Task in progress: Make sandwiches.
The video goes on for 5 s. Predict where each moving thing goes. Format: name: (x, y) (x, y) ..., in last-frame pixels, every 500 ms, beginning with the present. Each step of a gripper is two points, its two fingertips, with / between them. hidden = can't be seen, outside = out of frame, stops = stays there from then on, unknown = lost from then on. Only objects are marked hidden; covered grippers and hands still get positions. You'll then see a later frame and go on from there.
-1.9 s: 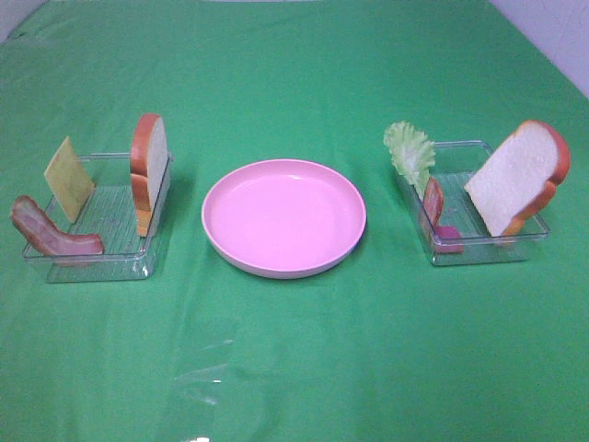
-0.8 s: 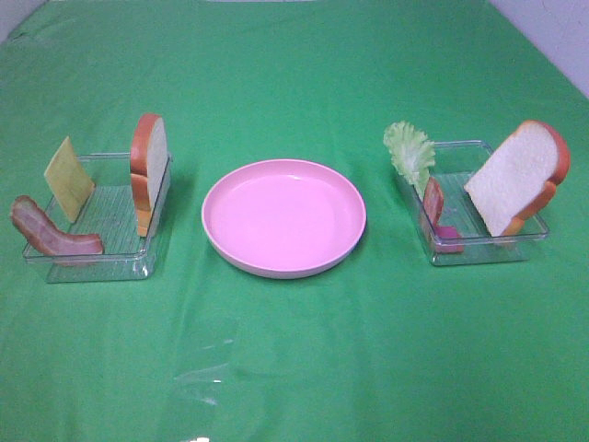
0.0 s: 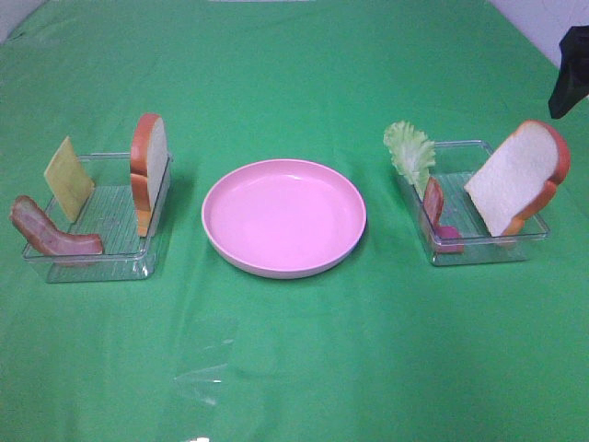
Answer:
white bread slice: (518, 178) (518, 178) (518, 178) (514, 179) (514, 159) (520, 87) (413, 56) (304, 107) (277, 169) (267, 189) (278, 199)
right gripper: (555, 118)/(587, 124) (522, 123)/(587, 125) (509, 151)/(577, 148) (507, 172)/(560, 163) (516, 151)/(554, 138) (525, 75)/(563, 61) (418, 39)/(458, 26) (308, 97)/(346, 89) (279, 158)/(314, 152) (268, 177)/(305, 173) (254, 179)/(321, 190)

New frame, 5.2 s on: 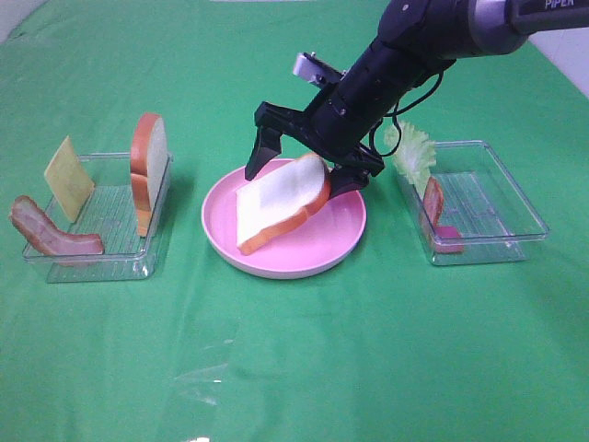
white bread slice: (283, 203) (294, 218) stops
green lettuce leaf: (410, 157) (410, 157) (410, 157) (410, 157) (410, 157) (410, 157) (413, 158) (413, 150) (404, 119) (359, 115) (271, 142)
right gripper: (248, 180)/(328, 196) (288, 167)/(363, 168) (337, 109)/(415, 92) (366, 100)/(452, 86) (358, 131)/(437, 121) (364, 153)/(431, 143) (387, 156)/(416, 151) (401, 142)/(408, 139) (398, 107)/(404, 104) (355, 101)/(361, 98) (270, 127)/(277, 123)

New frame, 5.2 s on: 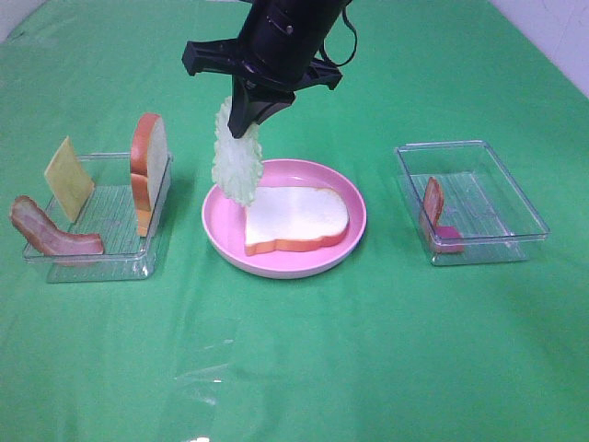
green lettuce leaf: (237, 153) (247, 175) (288, 204) (289, 206) stops
reddish bacon strip: (437, 218) (437, 218) (437, 218) (437, 218) (437, 218) (437, 218) (437, 218) (437, 218) (438, 218) (439, 218) (440, 178)
right gripper: (236, 137)/(243, 133) (245, 161)/(251, 157) (301, 192)/(306, 189) (326, 159)/(358, 147) (351, 126)/(409, 105) (374, 98)/(457, 69) (382, 145)/(461, 120) (390, 193)/(465, 170) (403, 218)/(462, 201) (425, 210)/(447, 202) (442, 160)/(449, 156)

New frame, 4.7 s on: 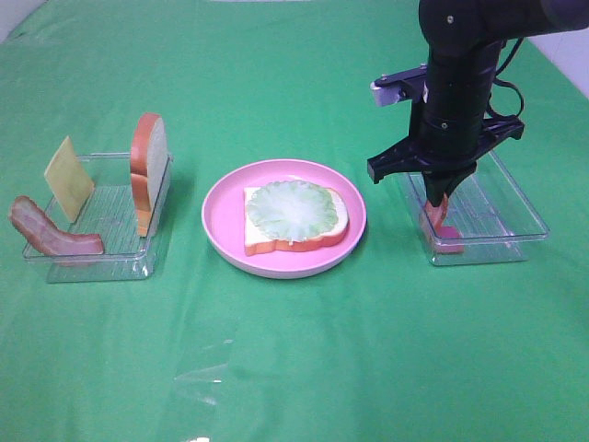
reddish bacon strip: (439, 218) (440, 145) (443, 99) (368, 121) (294, 143) (239, 165) (259, 184) (279, 203) (289, 209) stops
right gripper: (434, 206)/(441, 203) (447, 122)/(455, 118) (445, 75)/(453, 72) (367, 98)/(375, 95) (289, 121)/(296, 117) (233, 143)/(240, 140) (264, 164)/(271, 160) (296, 185)/(302, 181) (291, 197)/(343, 175) (310, 187)/(388, 148) (404, 156)/(485, 120)

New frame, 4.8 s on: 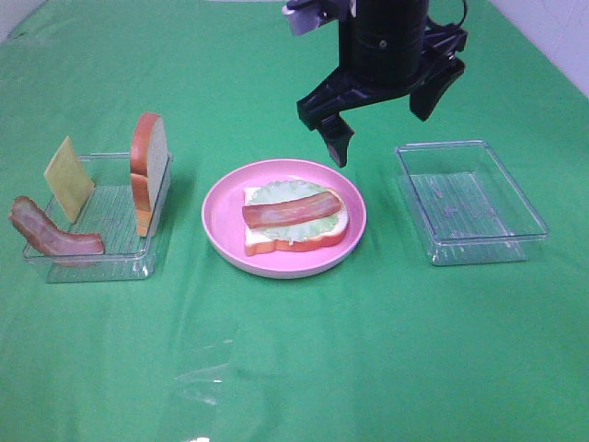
right gripper: (341, 167)/(422, 120) (498, 141)/(579, 120) outside outside outside outside outside outside outside outside outside

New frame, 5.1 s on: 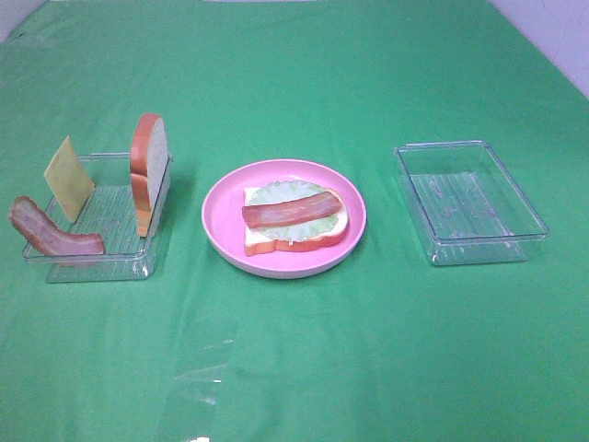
brownish bacon strip: (51, 233) (51, 233) (51, 233) (51, 233) (51, 233) (51, 233) (52, 233) (53, 234) (54, 231) (48, 175) (45, 127)
left gripper: outside outside outside (8, 176)/(0, 183) (55, 194)/(0, 202) (80, 222)/(0, 226) (68, 226)/(13, 229) (53, 229)/(27, 231) (41, 226)/(36, 227) (43, 164)/(36, 166) (41, 115)/(35, 116)

